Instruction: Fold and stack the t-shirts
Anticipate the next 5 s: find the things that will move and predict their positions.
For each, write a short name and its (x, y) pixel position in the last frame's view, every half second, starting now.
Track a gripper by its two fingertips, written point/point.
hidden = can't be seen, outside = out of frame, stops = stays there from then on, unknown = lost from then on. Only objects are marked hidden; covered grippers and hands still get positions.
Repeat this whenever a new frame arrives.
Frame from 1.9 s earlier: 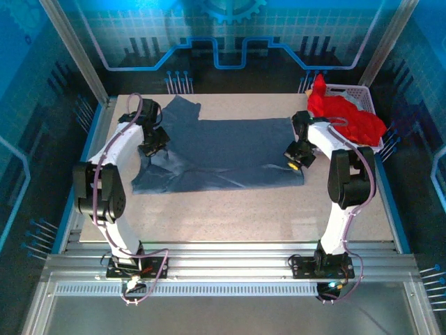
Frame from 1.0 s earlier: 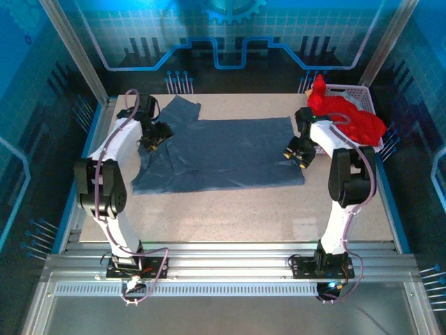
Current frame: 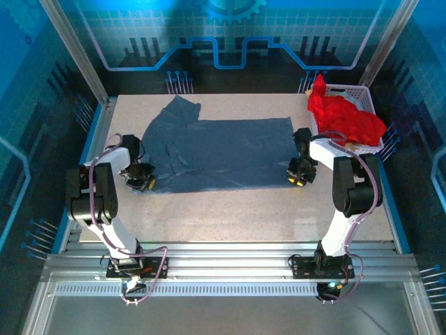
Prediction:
dark blue t-shirt: (216, 151) (214, 163) (214, 163) (214, 163) (214, 163) (214, 163) (214, 163) (214, 163) (214, 163) (213, 164) (208, 174)
robot's left gripper: (151, 187)/(151, 186) (138, 197)/(138, 196) (166, 180)/(167, 179) (167, 183)/(172, 177) (170, 185)/(176, 178) (176, 175)/(176, 175) (194, 159)/(194, 158) (195, 162)/(204, 158) (178, 165)/(179, 163) (160, 184)/(161, 182) (153, 200)/(153, 199)
robot's right gripper: (294, 181)/(298, 183) (293, 192)/(298, 195) (287, 183)/(289, 184) (299, 176)/(300, 177) (297, 172)/(300, 173) (295, 174)/(297, 175) (295, 172)/(297, 173) (294, 174)/(296, 175) (289, 173)/(291, 174) (283, 184)/(285, 185) (281, 199)/(282, 199)

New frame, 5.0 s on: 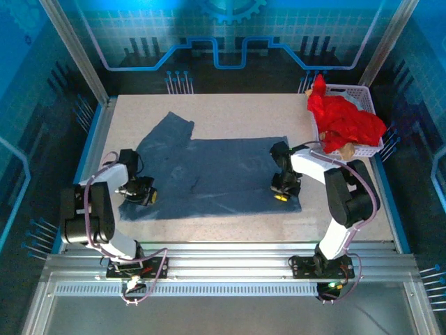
dark blue t-shirt: (208, 174) (204, 184) stops
robot's left gripper: (153, 200)/(154, 199) (146, 209)/(147, 207) (147, 145)/(153, 137) (157, 126)/(164, 119) (161, 122)/(171, 116) (162, 127)/(168, 122) (164, 127)/(164, 127) (173, 121)/(173, 120) (174, 116)/(174, 116) (168, 116)/(168, 116) (166, 131)/(167, 131)
robot's right gripper: (281, 198)/(282, 199) (280, 209)/(282, 210) (275, 164)/(282, 167) (272, 145)/(280, 148) (273, 146)/(281, 149) (276, 144)/(284, 147) (278, 139)/(285, 143) (280, 140)/(288, 143) (283, 145)/(285, 146) (284, 145)/(285, 145) (286, 141)/(286, 141)

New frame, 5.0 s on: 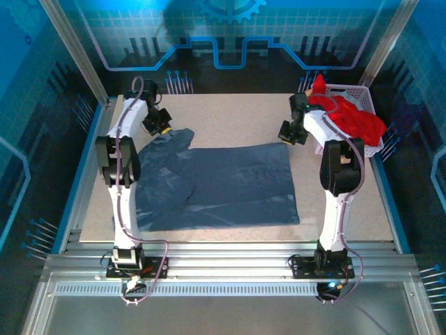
dark blue t-shirt: (206, 184) (207, 190) (207, 199) (208, 201) (208, 201) (208, 202) (208, 202) (208, 202) (209, 196) (212, 187) (215, 177)
robot's left gripper: (167, 131)/(167, 131) (151, 161)/(151, 161) (140, 187)/(140, 186) (131, 190)/(131, 190) (133, 208)/(133, 208) (131, 210)/(131, 209) (134, 222)/(139, 213) (146, 195)/(150, 189) (159, 174)/(162, 169) (150, 168)/(158, 160) (146, 184)/(155, 178)
robot's right gripper: (286, 141)/(286, 141) (289, 153)/(289, 153) (295, 177)/(295, 177) (299, 180)/(299, 180) (297, 191)/(297, 191) (298, 192)/(300, 192) (294, 189)/(300, 191) (274, 186)/(278, 187) (276, 174)/(279, 176) (273, 156)/(281, 158) (238, 163)/(246, 166)

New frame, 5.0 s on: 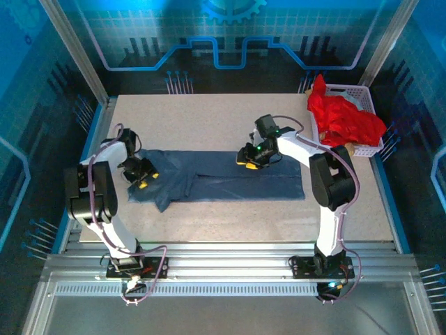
dark blue t-shirt: (215, 177) (215, 177) (215, 177) (215, 177) (216, 176) (216, 176) (216, 176) (216, 174) (216, 170) (219, 165) (222, 163)
robot's left gripper: (146, 184)/(155, 178) (147, 183)/(154, 178) (148, 180)/(153, 176) (150, 175)/(150, 175) (146, 161)/(146, 161) (145, 159)/(145, 159) (135, 159)/(143, 154) (153, 167)/(155, 165) (161, 149)/(163, 146) (174, 137)/(178, 131) (173, 164)/(174, 160)
robot's right gripper: (238, 163)/(246, 166) (238, 169)/(246, 173) (239, 170)/(247, 173) (239, 170)/(247, 173) (240, 171)/(247, 174) (240, 171)/(247, 174) (240, 171)/(247, 173) (246, 165)/(253, 167) (270, 167)/(277, 169) (266, 160)/(273, 162) (248, 158)/(255, 159)

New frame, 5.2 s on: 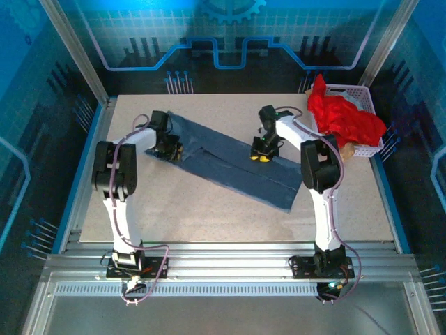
dark blue t-shirt: (223, 162) (240, 170) (238, 164) (238, 164) (238, 164) (238, 164) (238, 163) (238, 164) (237, 157) (237, 146) (236, 138)
robot's left gripper: (178, 157)/(180, 152) (208, 132)/(210, 127) (223, 121)/(225, 115) (203, 135)/(209, 127) (201, 237)/(211, 231) (208, 234)/(214, 231) (214, 230)/(215, 230) (216, 226)/(216, 226) (217, 191)/(217, 190) (217, 145)/(217, 145) (216, 134)/(220, 130)
robot's right gripper: (254, 159)/(261, 161) (256, 182)/(263, 185) (248, 180)/(254, 185) (261, 173)/(271, 178) (266, 223)/(276, 228) (264, 224)/(273, 228) (265, 227)/(267, 228) (263, 230)/(263, 231) (260, 195)/(260, 196) (255, 152)/(256, 152) (252, 138)/(259, 143)

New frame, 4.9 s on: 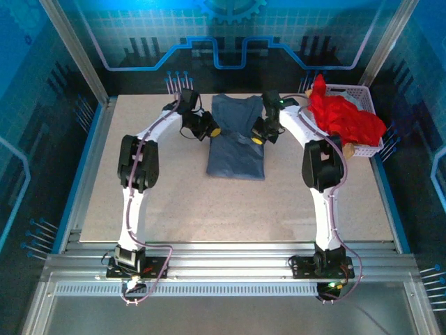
dark blue t-shirt: (236, 137) (236, 138) (237, 138) (237, 138) (232, 151) (233, 183) (233, 175) (232, 168) (232, 167) (231, 168) (217, 168)
robot's left gripper: (218, 132)/(219, 132) (202, 159)/(209, 151) (206, 181)/(212, 175) (214, 169)/(214, 169) (207, 191)/(207, 191) (204, 222)/(204, 222) (205, 180)/(205, 180) (205, 147)/(206, 147) (202, 159)/(209, 151) (211, 200)/(216, 187) (213, 193)/(215, 179)
robot's right gripper: (255, 141)/(256, 141) (257, 143)/(269, 151) (258, 173)/(267, 181) (259, 173)/(259, 173) (258, 187)/(258, 188) (266, 222)/(266, 222) (262, 179)/(262, 180) (251, 143)/(253, 144) (253, 142)/(266, 148) (253, 167)/(265, 174) (233, 167)/(238, 170)

